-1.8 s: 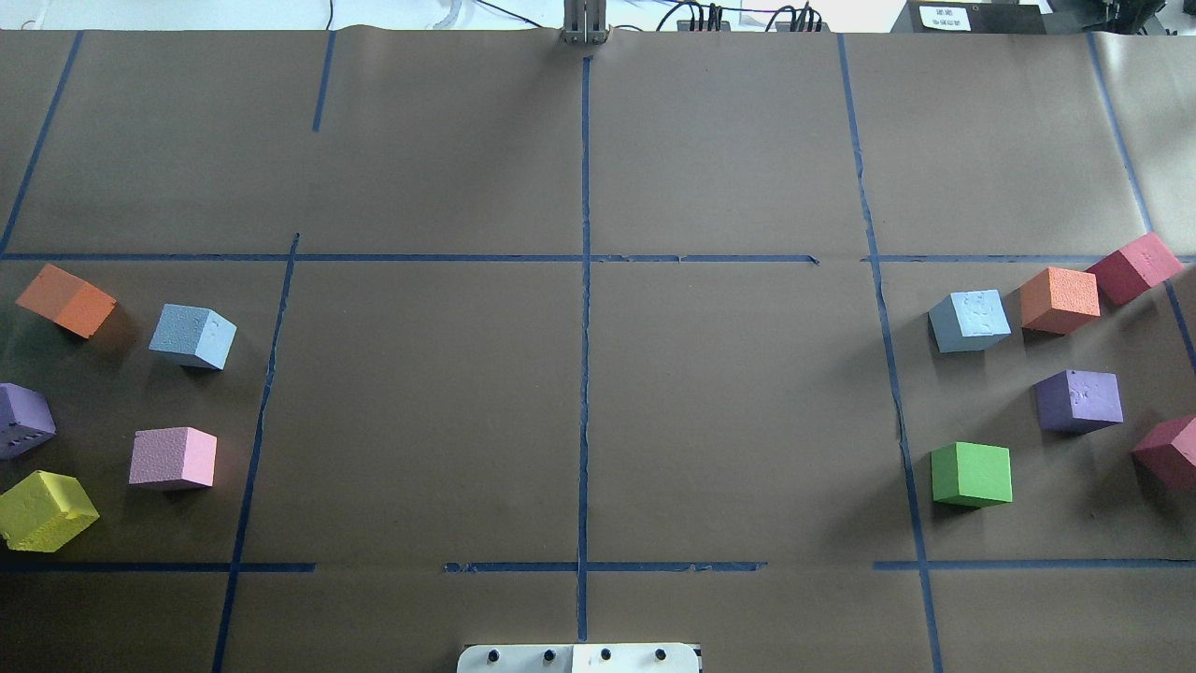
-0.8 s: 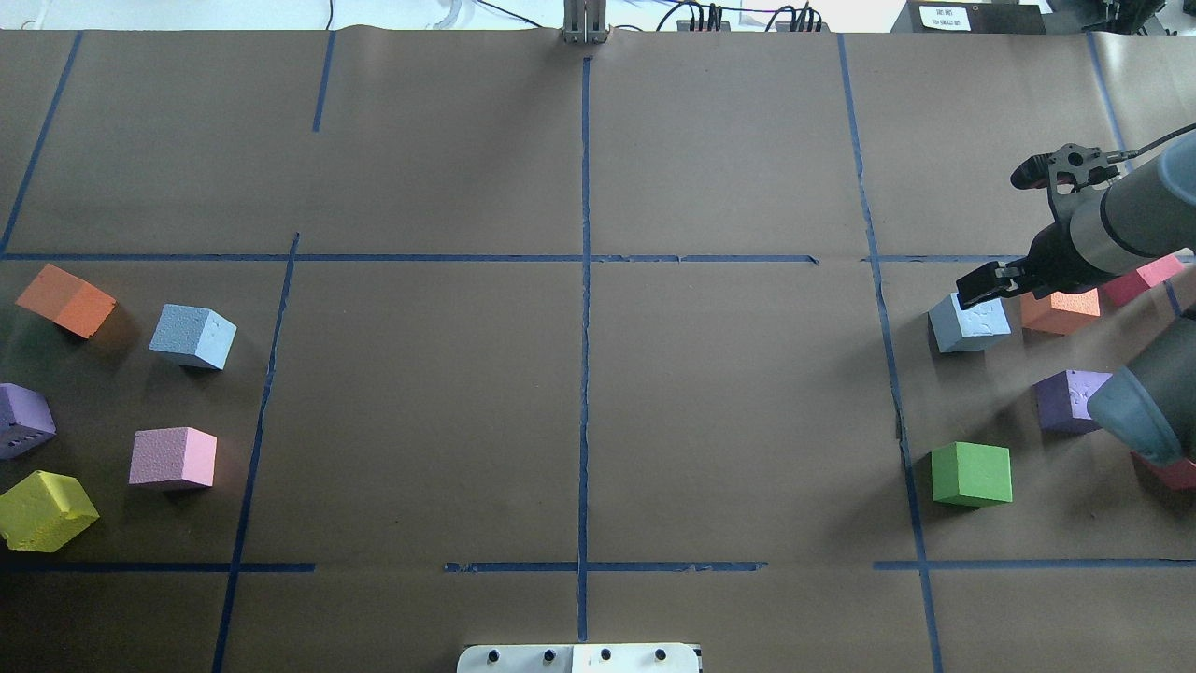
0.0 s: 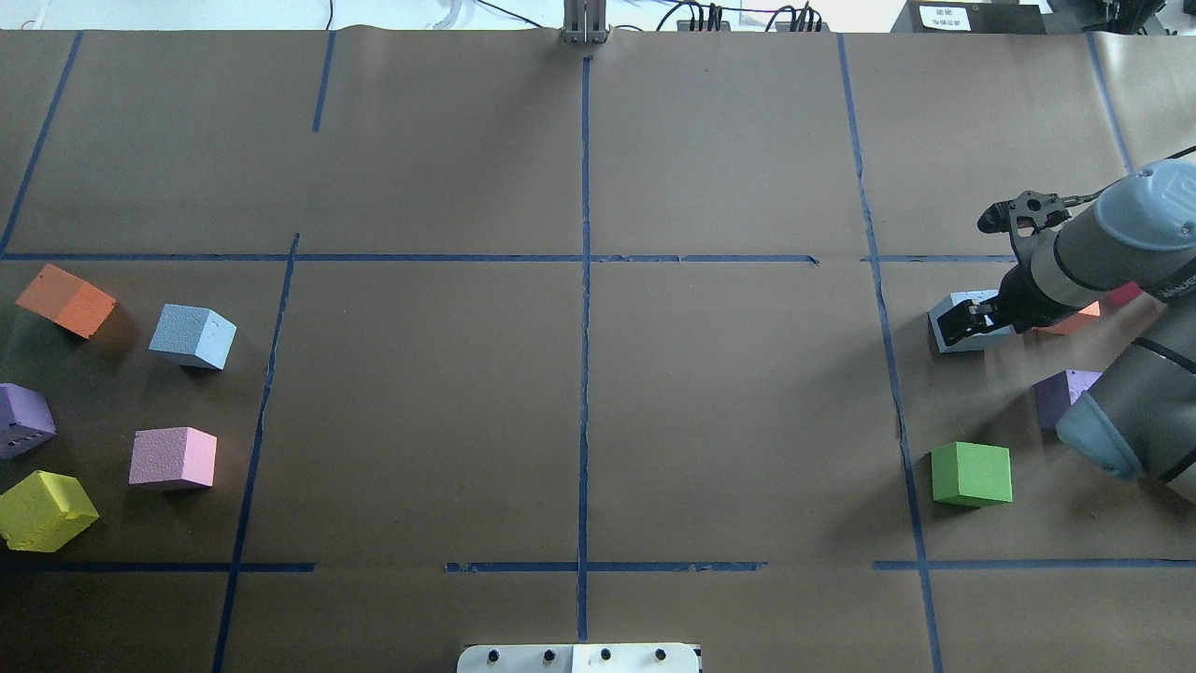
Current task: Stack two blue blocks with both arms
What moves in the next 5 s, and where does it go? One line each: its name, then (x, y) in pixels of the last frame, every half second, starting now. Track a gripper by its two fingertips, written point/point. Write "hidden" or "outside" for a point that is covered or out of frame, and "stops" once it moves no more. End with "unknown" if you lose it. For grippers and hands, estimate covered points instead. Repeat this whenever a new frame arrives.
light blue block: (970, 320) (944, 313) (833, 276) (672, 296) (574, 315) stops
robot's left gripper: outside outside outside outside outside outside outside outside outside (17, 275)/(87, 287) (131, 306)/(198, 316)
robot's right gripper: (943, 338)/(1006, 326) (929, 336)/(973, 327) (797, 294)/(841, 288) (584, 304)/(630, 307) (547, 328)/(594, 330) (530, 301)/(599, 304) (660, 175)/(737, 171) (1013, 153)/(1084, 129) outside outside outside

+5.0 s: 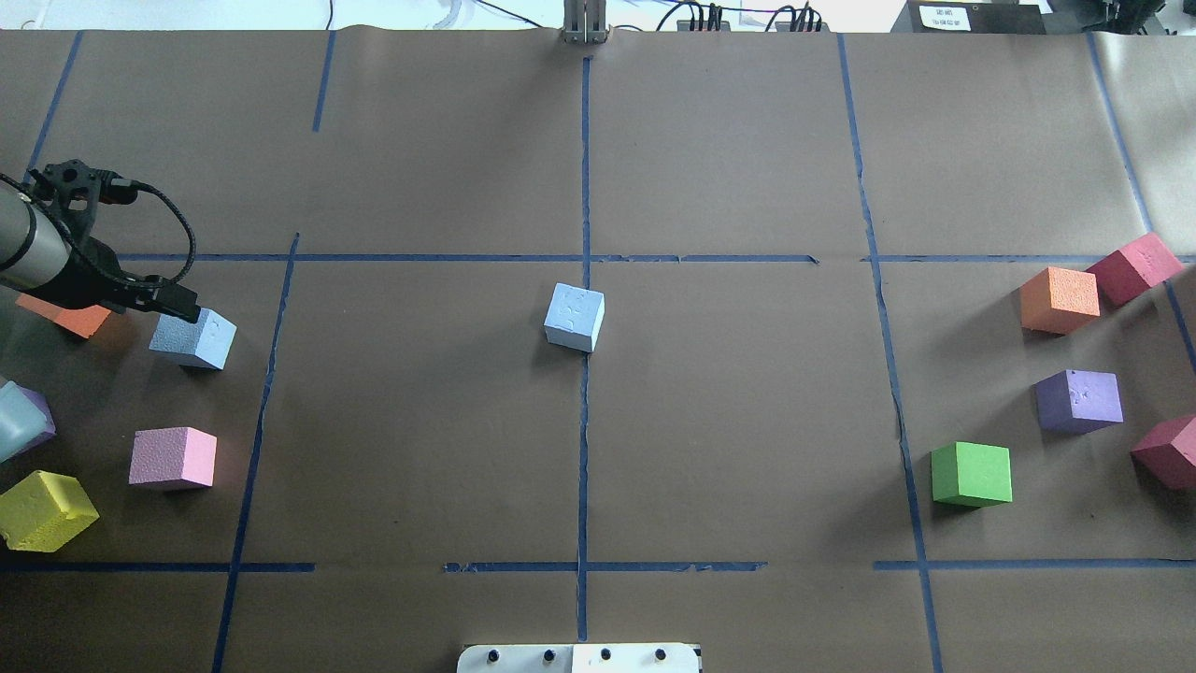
light blue block: (192, 336) (194, 336) (206, 333) (357, 285) (498, 269) (561, 295) stops
robot's left gripper: (129, 305)/(196, 315) (155, 327)/(220, 338) (188, 329)/(229, 336) (318, 267)/(357, 274) (499, 251)/(540, 261) (553, 293)/(593, 305) (550, 297)/(592, 310) (531, 265)/(602, 282) (369, 183)/(438, 207) outside/(47, 198) outside

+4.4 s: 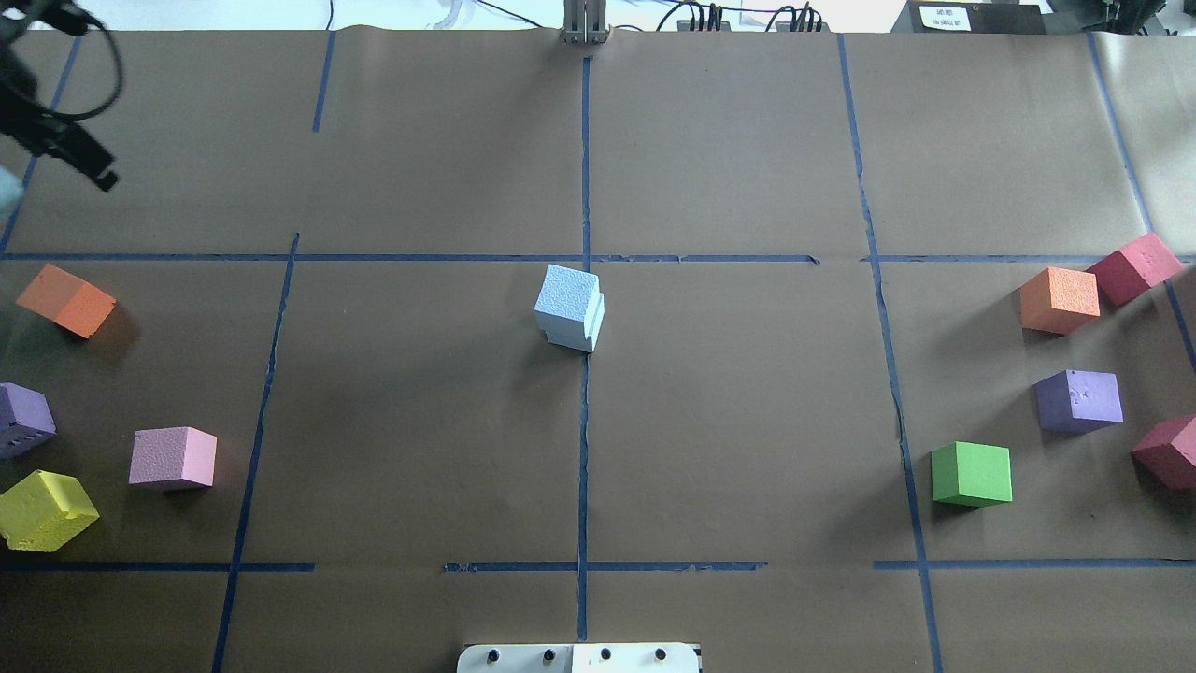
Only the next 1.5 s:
robot's left gripper: (45, 156)/(109, 188) outside outside outside

